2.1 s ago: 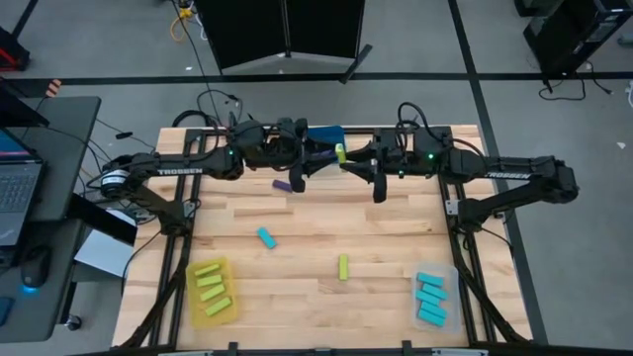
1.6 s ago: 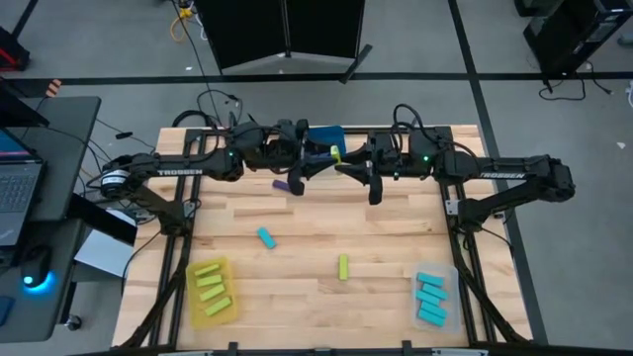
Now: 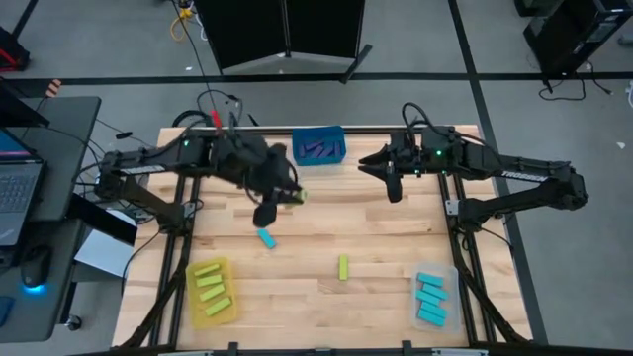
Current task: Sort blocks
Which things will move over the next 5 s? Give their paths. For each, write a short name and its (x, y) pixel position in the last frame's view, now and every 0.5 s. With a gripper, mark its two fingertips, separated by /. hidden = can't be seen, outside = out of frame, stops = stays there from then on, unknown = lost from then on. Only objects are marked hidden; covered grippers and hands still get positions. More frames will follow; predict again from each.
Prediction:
lime green block: (295, 199) (265, 235) (228, 276) hidden hidden hidden hidden (213, 301) stops
robot's left gripper: (303, 191)/(302, 199) (270, 228)/(270, 236) (232, 270)/(233, 278) (226, 295)/(227, 302) (225, 291)/(226, 297) (219, 293)/(221, 300) (218, 291)/(220, 302) (225, 271)/(225, 272) (247, 240)/(247, 240) (265, 235)/(262, 241) (270, 230)/(264, 241)
robot's right gripper: (359, 168)/(359, 162) (360, 170)/(360, 169) (360, 170)/(360, 169) (360, 171)/(360, 170) (360, 171)/(360, 170) (360, 170)/(360, 169) (360, 170)/(360, 168) (360, 165)/(360, 165) (360, 167)/(360, 165) (361, 169)/(361, 168) (363, 176)/(364, 174)

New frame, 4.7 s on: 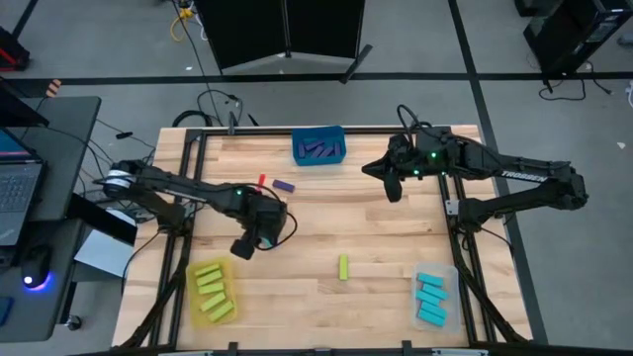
teal block: (266, 237) (268, 238) (271, 238) (273, 238) (323, 190) (324, 160) (331, 155) (337, 153) (347, 160) (361, 172) (398, 232)
robot's left gripper: (266, 232)/(261, 242) (268, 231)/(262, 242) (264, 233)/(259, 243) (272, 242)/(271, 248) (323, 193)/(323, 198) (326, 161)/(325, 167) (329, 154)/(329, 159) (341, 154)/(340, 159) (341, 154)/(340, 159) (341, 150)/(339, 163) (339, 141)/(338, 153)
robot's right gripper: (362, 171)/(362, 169) (364, 179)/(365, 177) (368, 180)/(368, 178) (382, 171)/(382, 169) (377, 168)/(377, 165) (349, 159)/(348, 153) (339, 148)/(340, 139) (333, 147)/(335, 137) (334, 144)/(335, 138) (350, 168)/(352, 161) (401, 252)/(402, 245)

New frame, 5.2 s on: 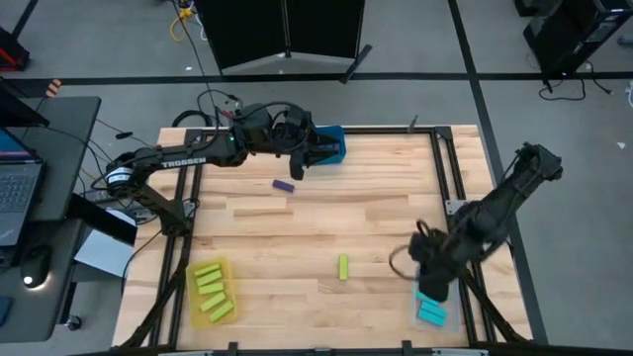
robot's left gripper: (339, 141)/(338, 152) (339, 141)/(338, 152) (338, 143)/(337, 153) (337, 144)/(336, 154) (332, 131)/(331, 140) (325, 122)/(324, 126) (318, 122)/(318, 123) (293, 145)/(293, 146) (275, 156)/(275, 161) (277, 157)/(277, 168) (278, 167)/(277, 178)
robot's right gripper: (417, 279)/(418, 271) (428, 293)/(430, 286) (428, 291)/(430, 285) (429, 303)/(431, 292) (437, 310)/(437, 305) (421, 274)/(421, 274) (399, 230)/(399, 229) (388, 214)/(388, 214) stops

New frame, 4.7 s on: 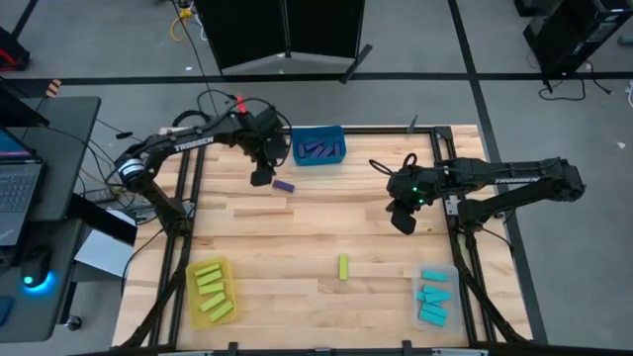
purple block: (283, 186) (283, 186) (283, 186) hidden (285, 185) hidden hidden hidden hidden hidden (314, 147)
robot's left gripper: (276, 164)/(275, 174) (277, 171)/(276, 182) (280, 179)/(278, 190) (283, 184)/(281, 194) (286, 184)/(285, 189) (313, 146)/(314, 150) (311, 152)/(313, 156) (311, 151)/(316, 160) (323, 138)/(323, 139) (326, 172)/(326, 172) (336, 200)/(336, 200)
robot's right gripper: (387, 211)/(387, 210) (387, 212)/(387, 212) (387, 213)/(387, 213) (387, 213)/(387, 213) (387, 214)/(387, 213) (387, 212)/(387, 212) (385, 210)/(385, 210) (384, 210)/(385, 209) (384, 210)/(384, 209) (374, 209)/(374, 208) (364, 223)/(365, 223)

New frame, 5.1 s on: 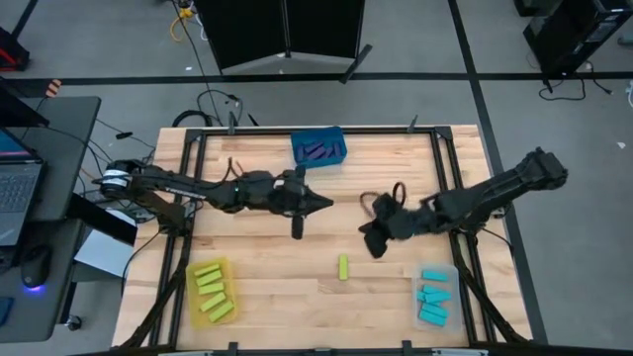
lime green block: (343, 267) (343, 267) hidden hidden hidden (323, 243) (313, 224) (304, 208) (302, 205) (300, 207) (298, 209)
robot's left gripper: (333, 202)/(333, 202) (328, 205)/(328, 205) (314, 209)/(314, 209) (298, 214)/(298, 214) (298, 214)/(298, 214) (298, 214)/(298, 214) (296, 205)/(296, 206) (300, 199)/(297, 207) (301, 192)/(296, 205) (312, 195)/(306, 209) (310, 200)/(307, 208)
robot's right gripper: (360, 230)/(361, 229) (350, 255)/(355, 253) (336, 270)/(349, 267) (338, 268)/(350, 266) (342, 270)/(350, 268) (333, 261)/(339, 258) (305, 225)/(309, 220) (304, 206)/(307, 200) (302, 210)/(304, 204) stops

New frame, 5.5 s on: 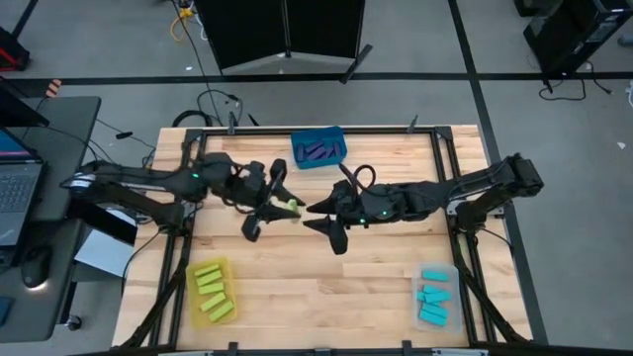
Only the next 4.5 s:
lime green block: (293, 211) (248, 253) hidden hidden hidden hidden hidden hidden hidden (219, 293)
robot's left gripper: (305, 206)/(301, 215) (260, 251)/(256, 259) (229, 265)/(231, 271) (218, 264)/(222, 268) (226, 259)/(230, 264) (233, 264)/(236, 269) (228, 274)/(231, 281) (226, 278)/(227, 285) (226, 282)/(226, 289) (222, 285)/(222, 298)
robot's right gripper: (304, 223)/(307, 210) (311, 217)/(311, 217) (312, 218)/(312, 217) (313, 224)/(313, 223) stops

